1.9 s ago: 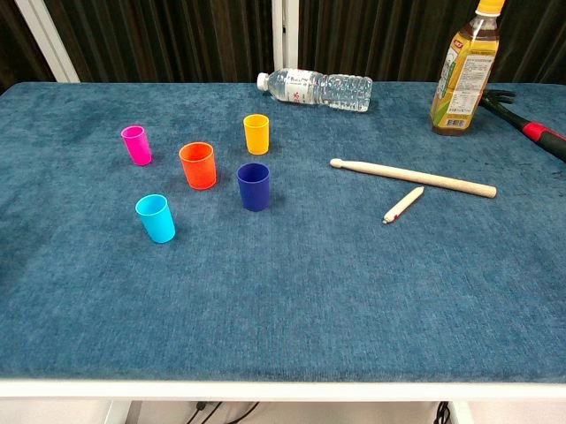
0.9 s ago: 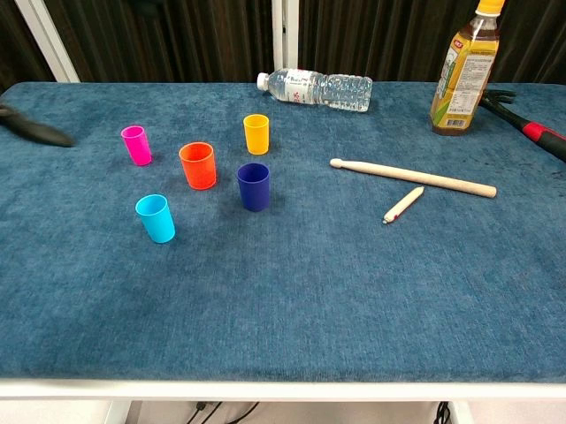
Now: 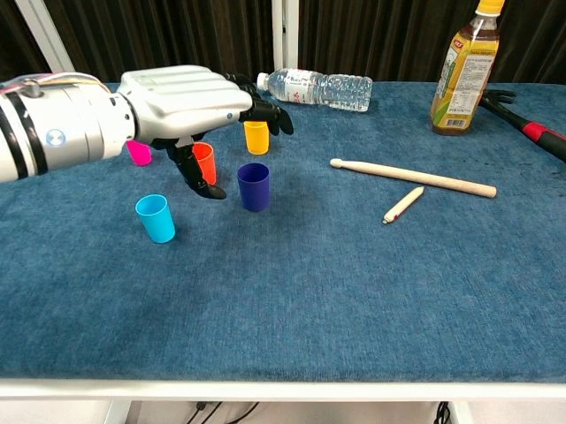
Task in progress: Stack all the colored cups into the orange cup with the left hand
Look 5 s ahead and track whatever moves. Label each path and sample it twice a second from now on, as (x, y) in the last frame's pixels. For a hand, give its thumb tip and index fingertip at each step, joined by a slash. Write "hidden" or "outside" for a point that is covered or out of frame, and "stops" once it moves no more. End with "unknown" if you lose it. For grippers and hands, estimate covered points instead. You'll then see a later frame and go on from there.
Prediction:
dark blue cup: (254, 186) (254, 186) (254, 186) (254, 186) (253, 171) (230, 134) (200, 129) (198, 143) (198, 158) (198, 164) (198, 164)
left robot hand: (224, 195)/(290, 132) (232, 202)/(285, 154) (245, 203)/(289, 166) (246, 197)/(278, 172) (245, 180)/(272, 156) (223, 142)/(246, 118) (195, 136)/(217, 113) (189, 143)/(223, 114) (208, 121)/(245, 84) (250, 121)/(287, 76) (250, 138)/(284, 98)

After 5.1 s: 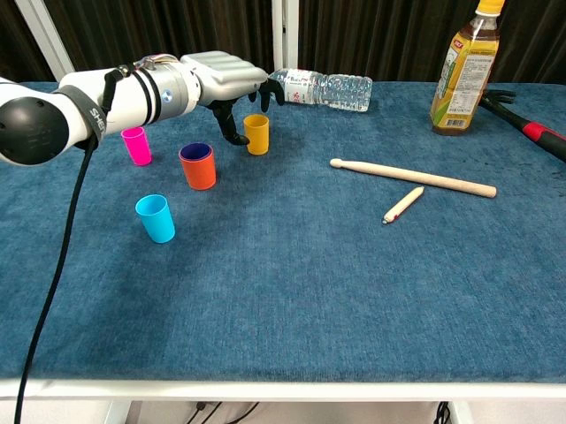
yellow cup: (256, 134) (256, 134) (257, 131) (261, 109) (235, 99) (197, 125) (191, 138) (198, 163) stops
left robot hand: (248, 141)/(281, 103) (250, 138)/(274, 113) (255, 133)/(270, 116) (259, 110)/(272, 94) (230, 102)/(252, 79) (193, 130)/(213, 110) (186, 144)/(206, 125) (178, 146)/(225, 99) (122, 150)/(171, 99) (92, 217)/(141, 165) (125, 225)/(171, 174)

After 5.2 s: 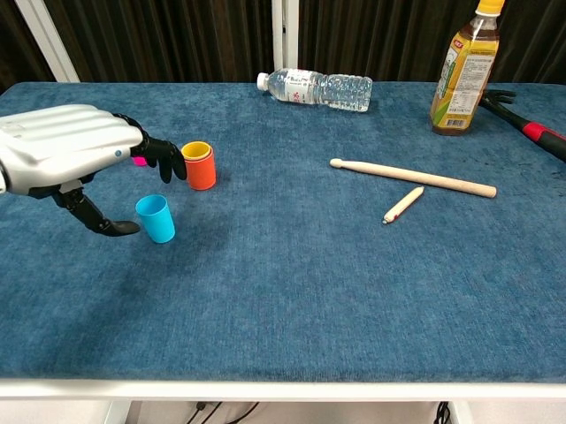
light blue cup: (156, 218) (156, 218) (156, 218) (156, 217) (157, 190) (177, 140) (187, 133) (188, 135) (194, 150) (198, 163) (198, 163)
left robot hand: (138, 228)/(183, 178) (139, 238)/(180, 193) (146, 233)/(174, 203) (151, 229)/(171, 205) (155, 201)/(172, 177) (175, 150)/(191, 127) (187, 141)/(201, 120) (189, 143)/(202, 122) (173, 135)/(201, 94) (148, 133)/(185, 80) (124, 146)/(152, 107)

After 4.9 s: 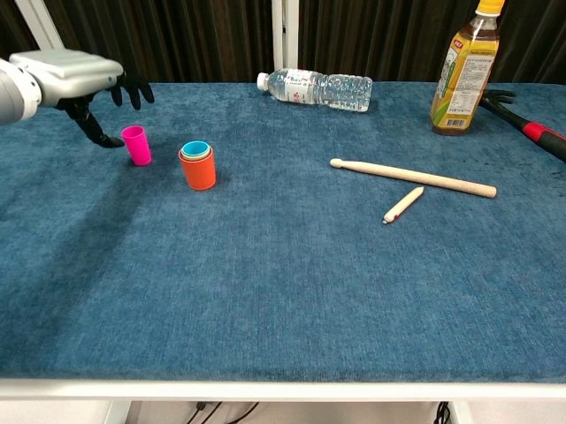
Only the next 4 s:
pink cup: (137, 146) (137, 146) (137, 146) (142, 139) (156, 118) (184, 121) (188, 130) (189, 142) (198, 163)
left robot hand: (123, 143)/(151, 102) (130, 151)/(153, 120) (138, 149)/(153, 129) (146, 140)/(155, 125) (160, 119)/(169, 104) (188, 123)/(198, 106) (192, 131)/(203, 115) (185, 139)/(204, 111) (153, 129)/(199, 44)

